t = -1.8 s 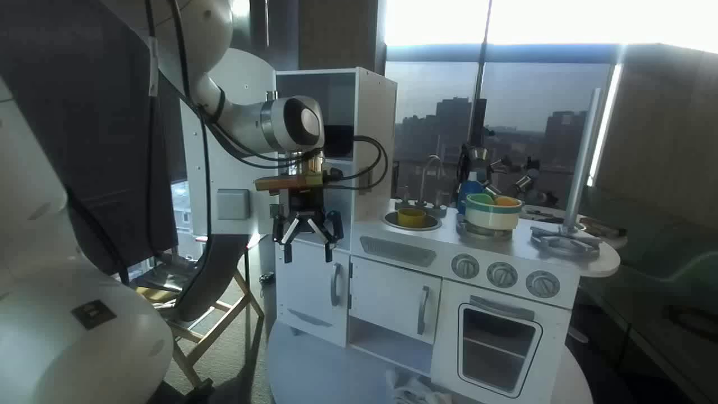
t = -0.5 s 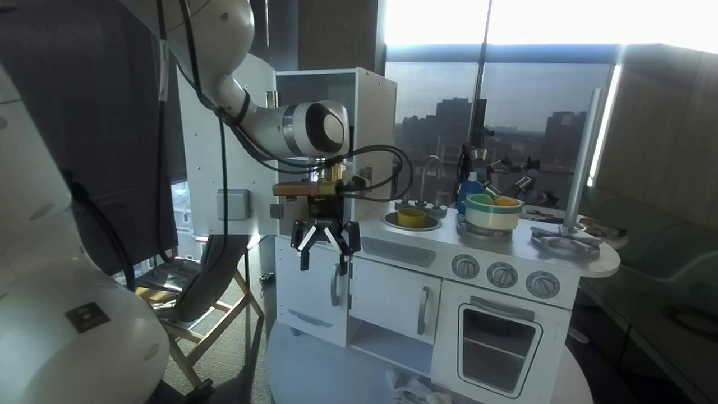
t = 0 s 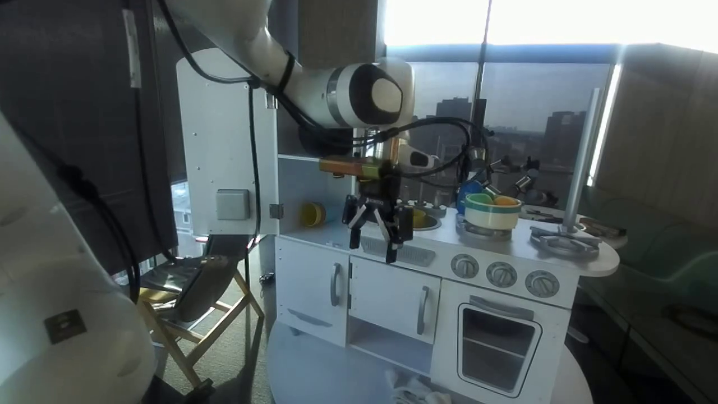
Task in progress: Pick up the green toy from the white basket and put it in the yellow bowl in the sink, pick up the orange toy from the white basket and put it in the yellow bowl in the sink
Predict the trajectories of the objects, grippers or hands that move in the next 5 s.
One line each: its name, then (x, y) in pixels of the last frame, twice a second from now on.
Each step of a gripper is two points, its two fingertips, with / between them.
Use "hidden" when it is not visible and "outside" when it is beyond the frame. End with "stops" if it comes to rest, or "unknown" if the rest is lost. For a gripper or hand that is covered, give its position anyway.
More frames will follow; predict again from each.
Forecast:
gripper: (391, 262)/(356, 251) (433, 186)/(403, 176) (456, 164)/(432, 155) (473, 185)/(449, 177) (473, 191)/(449, 184) (502, 193)/(477, 186) (513, 191)/(489, 184) (509, 198)/(486, 191) (500, 203)/(477, 196) (495, 206)/(481, 202) (488, 207)/(484, 206)

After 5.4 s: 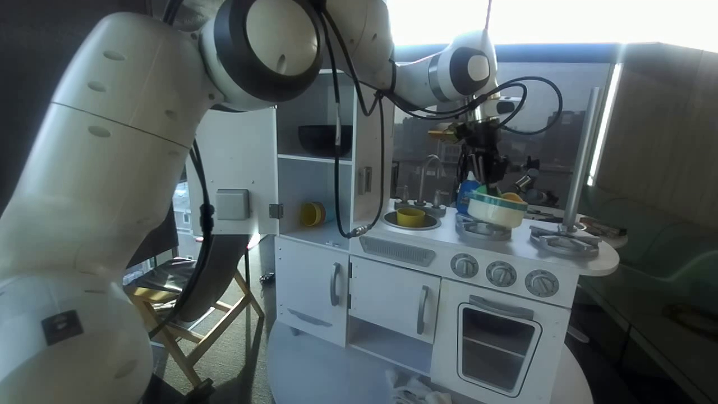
green plush toy: (488, 198) (488, 201) (491, 200) (498, 201) (485, 198) (477, 198) (474, 199) (470, 201) (472, 201) (475, 199) (486, 192)
orange toy: (509, 203) (509, 204) (512, 201) (519, 202) (506, 199) (499, 201) (496, 204) (493, 206) (494, 206) (497, 206) (504, 209)
white basket with teal stripe: (497, 209) (497, 210) (500, 207) (508, 209) (494, 207) (486, 207) (483, 209) (479, 210) (481, 211) (484, 212) (492, 214)
gripper: (493, 198)/(490, 197) (494, 196)/(490, 195) (492, 200)/(489, 198) (502, 201)/(499, 200) (487, 197)/(484, 196) (477, 200)/(466, 195) (480, 197)/(461, 189) (480, 198)/(465, 192) (476, 198)/(472, 197) (481, 194)/(478, 193) (491, 181)/(489, 181)

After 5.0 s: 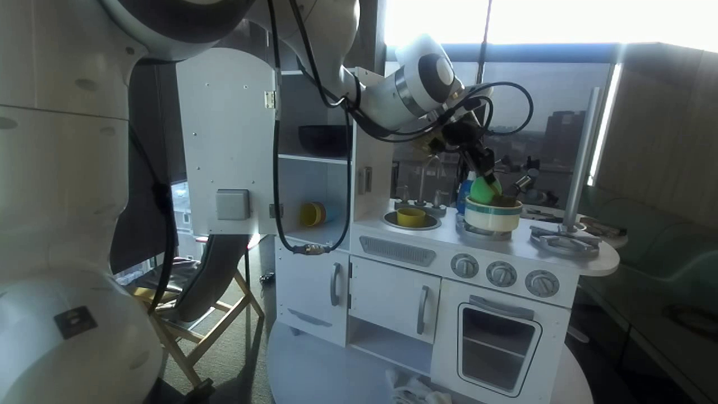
green plush toy: (486, 192) (489, 188) (489, 185) (477, 174) (443, 170) (418, 181) (404, 201) (404, 205) (411, 213) stops
gripper: (491, 181)/(489, 181) (493, 177)/(491, 176) (491, 173)/(490, 172) (486, 161)/(484, 160) (445, 156)/(443, 154) (417, 175)/(415, 174) (409, 193)/(407, 191) (416, 197)/(404, 188) (452, 196)/(433, 181) (497, 183)/(479, 166) (505, 190)/(489, 174)

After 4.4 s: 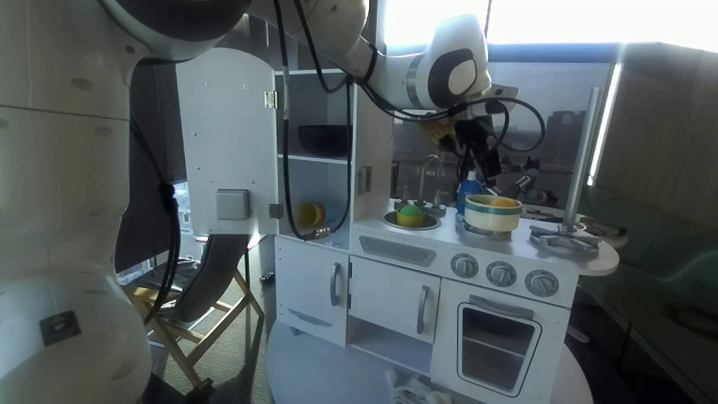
orange toy: (504, 209) (503, 209) (502, 208) (501, 206) (499, 203) (496, 196) (485, 173) (453, 166) (431, 177) (414, 192) (412, 195)
gripper: (491, 186)/(473, 170) (504, 186)/(488, 170) (506, 204)/(491, 189) (503, 210)/(489, 195) (498, 211)/(491, 204) (497, 199)/(494, 196) (487, 173)/(484, 170) (453, 164)/(449, 162) (426, 175)/(422, 173) (414, 191)/(411, 189) (417, 197)/(407, 192)

